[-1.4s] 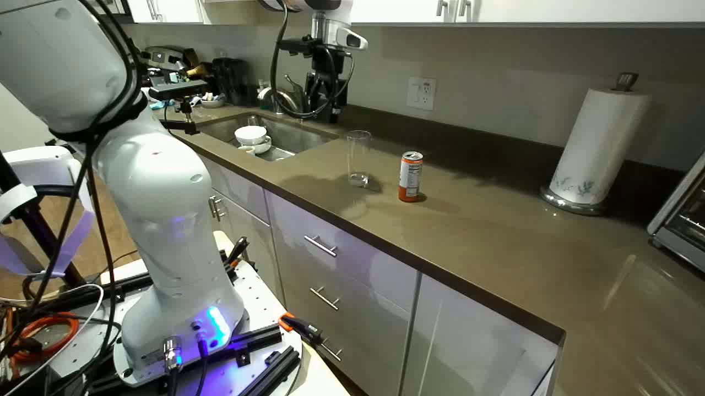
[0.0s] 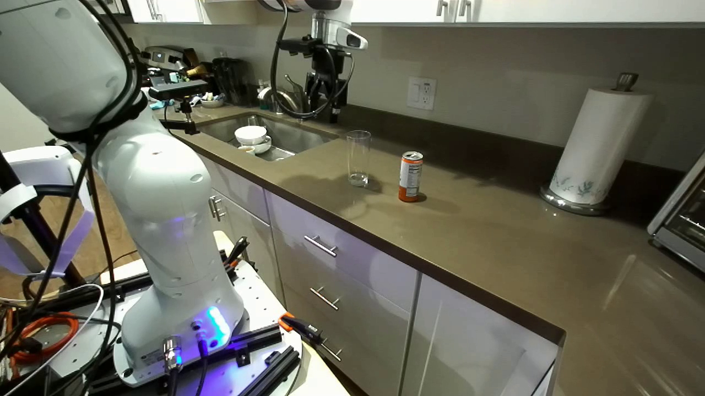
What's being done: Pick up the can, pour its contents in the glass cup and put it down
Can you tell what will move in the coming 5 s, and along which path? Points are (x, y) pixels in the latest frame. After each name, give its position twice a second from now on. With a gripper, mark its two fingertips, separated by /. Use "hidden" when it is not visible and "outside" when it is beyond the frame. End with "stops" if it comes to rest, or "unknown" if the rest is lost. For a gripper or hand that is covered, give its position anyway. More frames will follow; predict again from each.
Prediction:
gripper: (332, 123)/(314, 116) (332, 123)/(314, 116) (335, 123)/(317, 116) (362, 129)/(350, 119) (395, 138)/(390, 124) (409, 147)/(414, 131) (414, 159)/(425, 143) (416, 166)/(430, 151) (421, 174)/(434, 160) (422, 175)/(435, 160) (424, 178)/(438, 164)

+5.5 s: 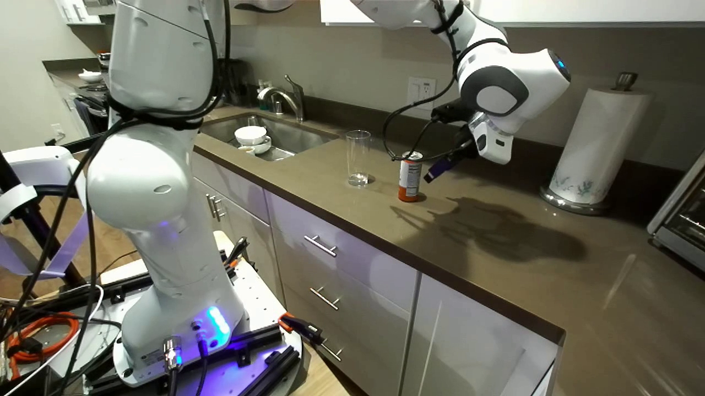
gripper: (427, 181)/(444, 170) (421, 181)/(440, 172) (417, 182)/(435, 174) (407, 185)/(426, 179) (404, 180)/(425, 174) (399, 174)/(421, 168) (394, 172)/(415, 167) stops

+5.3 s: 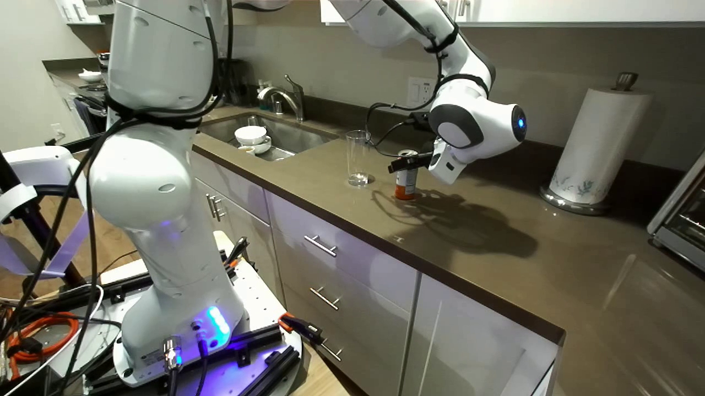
orange and white can: (407, 175) (405, 175) (404, 175) (403, 174) (402, 175) (418, 174) (431, 175) (430, 175) (426, 176) stops
gripper: (390, 170)/(411, 167) (388, 167)/(409, 162) (385, 167)/(404, 160) (386, 169)/(402, 162) (389, 169)/(401, 164) (407, 169)/(419, 166) (421, 171)/(443, 168) (416, 167)/(441, 162) (409, 163)/(430, 154) (408, 167)/(427, 158) (405, 166)/(424, 157)

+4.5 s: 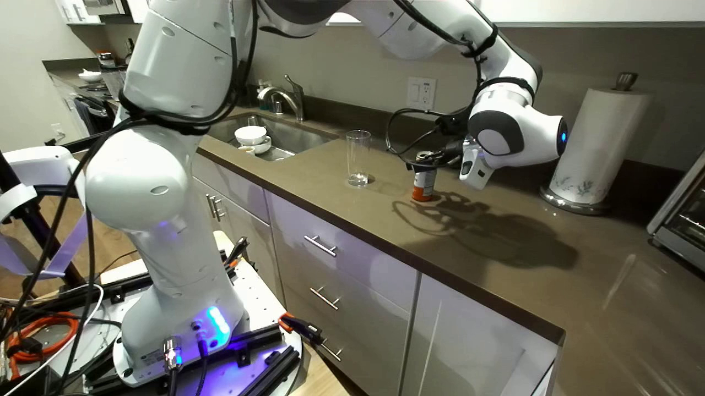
gripper: (408, 167)/(428, 158) (405, 166)/(424, 157) (403, 167)/(420, 157) (409, 171)/(427, 162) (414, 174)/(433, 164) (419, 177)/(439, 166) (421, 176)/(441, 167) (421, 171)/(442, 163) (420, 168)/(441, 160) stops

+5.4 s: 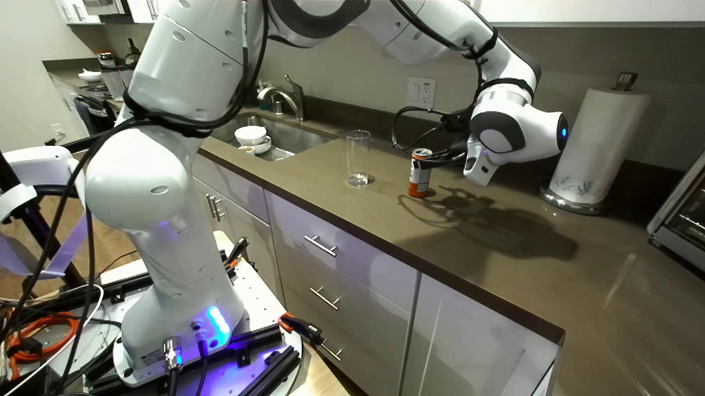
orange and white can: (420, 173) (420, 173) (420, 173) (419, 172) (419, 172) (419, 173) (416, 173) (412, 171) (403, 172) (398, 166) (398, 160)
gripper: (415, 165)/(435, 158) (410, 164)/(430, 157) (407, 163)/(426, 155) (404, 161)/(419, 155) (405, 161)/(415, 157) (405, 162)/(416, 158) (403, 159)/(415, 156) (398, 158)/(410, 154) (388, 160)/(401, 156) (382, 155)/(394, 151) (383, 150)/(395, 144)

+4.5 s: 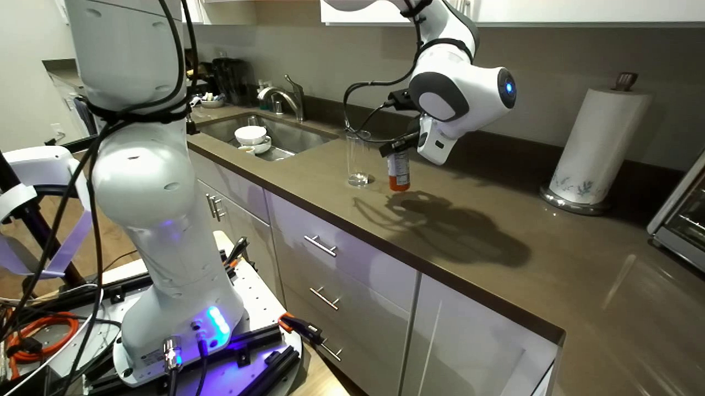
orange and white can: (398, 166) (398, 160) (399, 154) (393, 149) (387, 144) (379, 140) (377, 139) (377, 138) (379, 137) (375, 134) (372, 135)
gripper: (381, 155)/(394, 150) (383, 149)/(395, 144) (381, 146)/(393, 140) (378, 142)/(390, 136) (369, 136)/(382, 131) (361, 131)/(374, 126) (358, 131)/(370, 126) (358, 131)/(370, 126) (360, 133)/(371, 127) (357, 130)/(368, 124) (352, 132)/(362, 125)

